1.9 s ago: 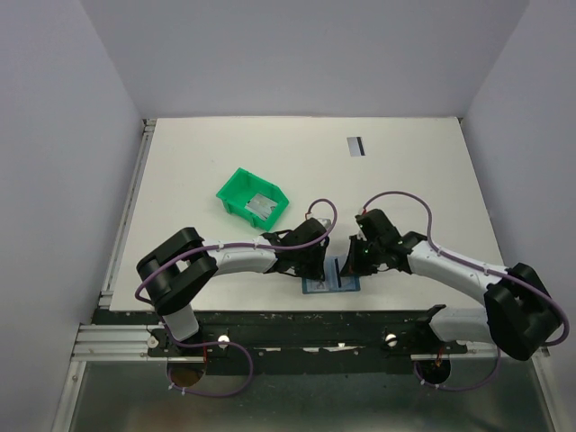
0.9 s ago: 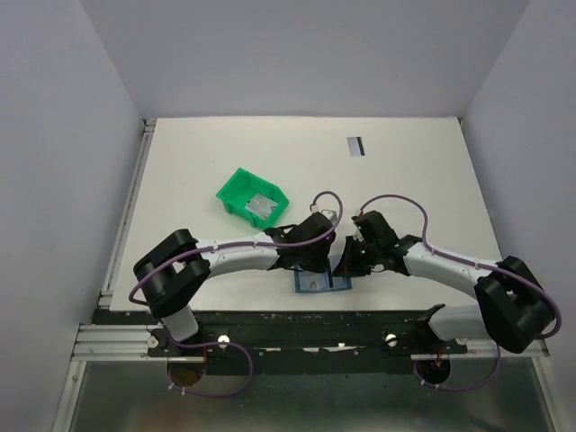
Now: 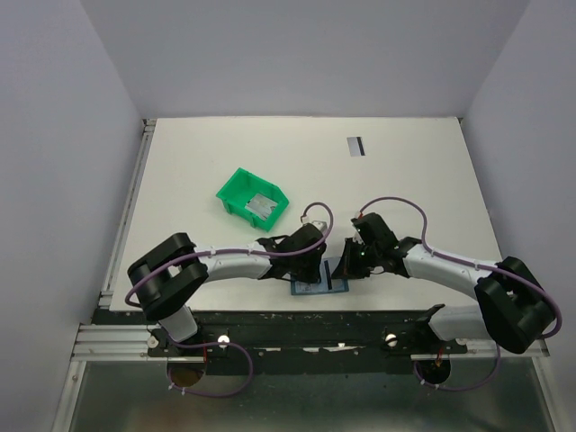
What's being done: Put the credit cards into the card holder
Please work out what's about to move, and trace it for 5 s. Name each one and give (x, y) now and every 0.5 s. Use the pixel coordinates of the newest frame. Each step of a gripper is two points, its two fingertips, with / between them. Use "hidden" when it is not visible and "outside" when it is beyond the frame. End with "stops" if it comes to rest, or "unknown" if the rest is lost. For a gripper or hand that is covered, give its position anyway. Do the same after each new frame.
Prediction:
blue card holder: (320, 276) (320, 276) (320, 276) (320, 275) (320, 275) (320, 275) (318, 276) (330, 273) stops
grey card with black stripe: (334, 274) (334, 274) (332, 274) (330, 274) (327, 272) (318, 270) (316, 274) (327, 274) (331, 274) (335, 273) (338, 270)
robot's left gripper: (320, 280)/(320, 280) (310, 281)/(310, 281) (286, 267)/(286, 267) (310, 254)/(310, 254) (304, 255)/(304, 255) (299, 260)/(299, 260) (300, 267)/(300, 267) (309, 274)/(309, 274) stops
robot's right gripper: (335, 276)/(335, 276) (336, 276)/(336, 276) (336, 276)/(336, 276) (337, 276)/(337, 276) (327, 277)/(327, 277) (316, 272)/(316, 272) (313, 276)/(313, 276) (323, 275)/(323, 275) (331, 279)/(331, 279) (335, 275)/(335, 275) (338, 273)/(338, 273)

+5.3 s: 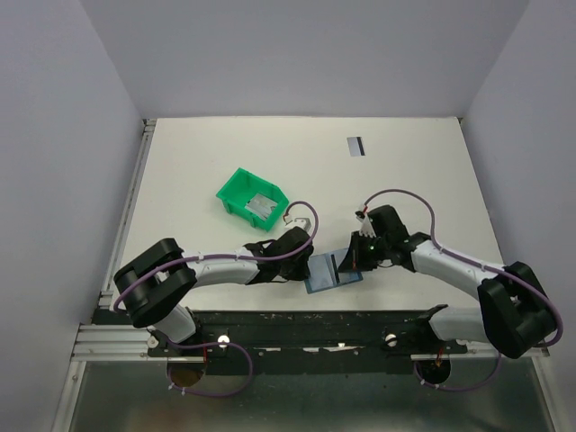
grey card with black stripe: (340, 267) (338, 267) (336, 268) (334, 268) (330, 268) (328, 269) (326, 271) stops
robot's right gripper: (340, 269)/(340, 269) (334, 267)/(334, 267) (336, 270)/(336, 270) (332, 271)/(332, 271) (329, 271)/(329, 271) (327, 271)/(327, 271) (321, 275)/(324, 275) (327, 273)/(334, 274) (334, 272)/(342, 272) (332, 273)/(336, 273) (324, 275)/(330, 275)

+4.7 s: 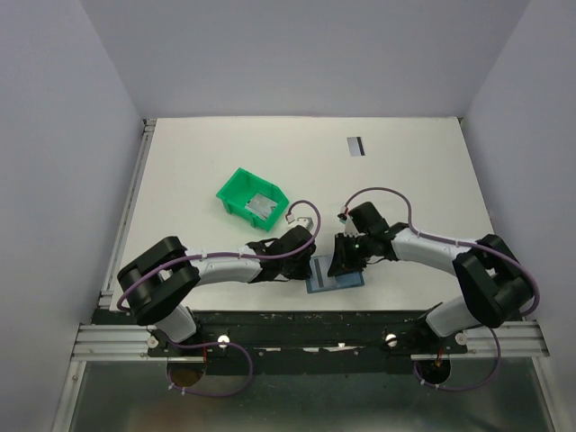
blue card holder: (334, 273) (335, 273) (335, 273) (334, 273) (330, 273) (329, 273) (332, 272) (333, 270) (328, 265) (322, 260) (321, 259)
grey card with black stripe: (326, 272) (323, 273) (323, 273) (323, 273) (319, 273) (318, 274) (319, 274) (321, 272) (320, 268) (317, 265) (315, 266)
robot's left gripper: (312, 274)/(312, 274) (312, 273)/(312, 273) (312, 274)/(312, 274) (312, 273)/(312, 273) (306, 274)/(306, 274) (304, 277)/(304, 277) (307, 277)/(307, 277) (308, 276)/(308, 276) (303, 274)/(303, 274) (299, 263)/(299, 263) (292, 260)/(293, 260)
robot's right gripper: (329, 274)/(332, 274) (324, 274)/(331, 274) (329, 271)/(333, 271) (326, 271)/(328, 271) (324, 272)/(326, 272) (326, 271)/(330, 271) (325, 273)/(328, 273) (320, 272)/(323, 272) (321, 240)/(327, 239) (331, 232)/(341, 231) (334, 237)/(350, 236)

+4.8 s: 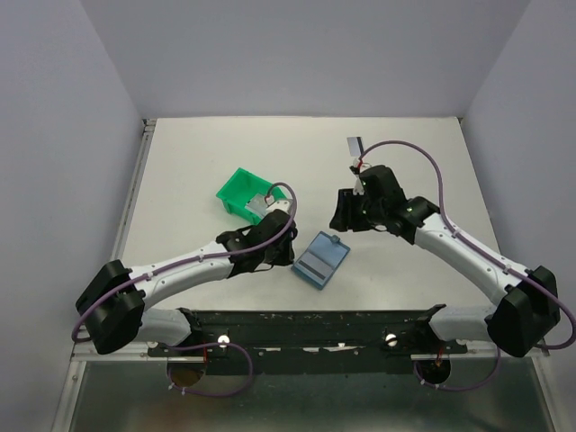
robot's left gripper: (294, 256)/(294, 256) (291, 262)/(292, 262) (287, 264)/(287, 264) (293, 287)/(293, 287) (311, 283)/(311, 283) (323, 263)/(323, 263) (327, 252)/(327, 252) (312, 240)/(313, 241) (309, 260)/(310, 260) (318, 259)/(319, 259) (319, 259)/(319, 259)
robot's right gripper: (331, 225)/(345, 224) (340, 257)/(356, 258) (346, 253)/(361, 257) (343, 222)/(350, 224) (336, 233)/(342, 234) (334, 241)/(339, 242) (335, 248)/(342, 251) (333, 250)/(343, 254) (332, 252)/(344, 256) (332, 260)/(348, 266) (326, 257)/(339, 264)

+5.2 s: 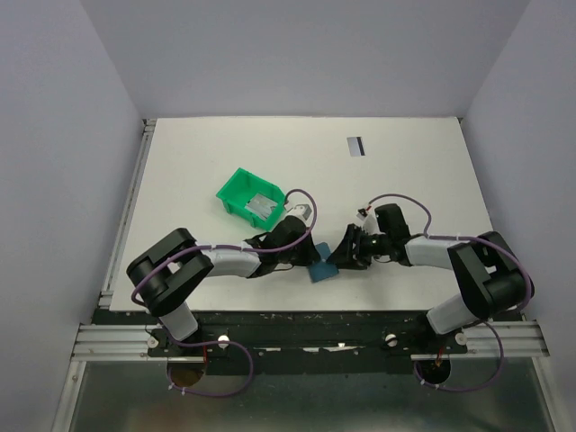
blue card holder: (320, 263) (319, 260) (314, 266) (315, 267) (316, 264) (319, 257) (318, 253) (315, 249) (317, 241) (323, 220) (332, 180)
robot's left gripper: (320, 258)/(320, 258) (320, 257)/(320, 257) (307, 260)/(308, 260) (308, 263)/(309, 263) (313, 260)/(313, 260) (307, 259)/(310, 259) (284, 240)/(298, 240) (297, 244)/(307, 246) (309, 242)/(309, 242) (316, 230)/(316, 230) (305, 212)/(313, 210)
robot's right gripper: (327, 261)/(335, 266) (326, 275)/(326, 275) (330, 260)/(338, 264) (321, 262)/(333, 267) (317, 265)/(323, 269) (321, 269)/(321, 269) (323, 262)/(323, 262) (318, 258)/(318, 258) (320, 256)/(322, 255) (319, 245)/(321, 244) (325, 206)/(325, 206)

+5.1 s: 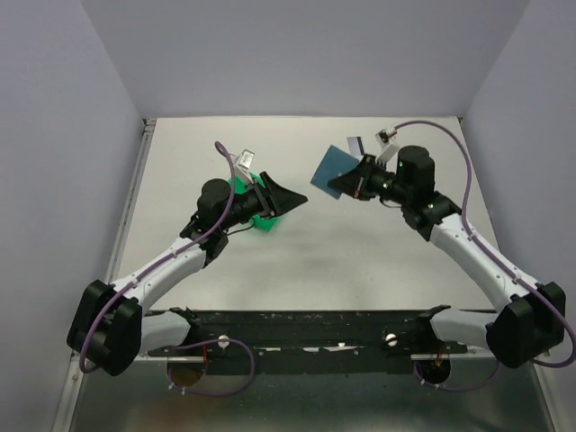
blue card holder: (334, 172) (331, 182) (329, 193) (328, 196) (325, 183) (323, 177) (341, 127) (362, 127) (374, 137) (365, 130) (361, 145)
robot's left gripper: (298, 200)/(307, 198) (288, 183)/(299, 178) (306, 188)/(312, 187) (321, 195)/(321, 195) (317, 183)/(317, 183) (317, 180)/(317, 180) (290, 175)/(295, 170) (280, 183)/(288, 176) (282, 185)/(288, 176) (286, 178)/(290, 169) (286, 179)/(289, 171)
robot's right gripper: (333, 183)/(333, 183) (334, 191)/(334, 191) (330, 208)/(330, 208) (330, 212)/(332, 212) (327, 191)/(328, 192) (327, 182)/(327, 182) (345, 113)/(345, 113) (367, 135)/(367, 135) (376, 141)/(376, 141) (366, 131)/(366, 131) (363, 147)/(363, 147)

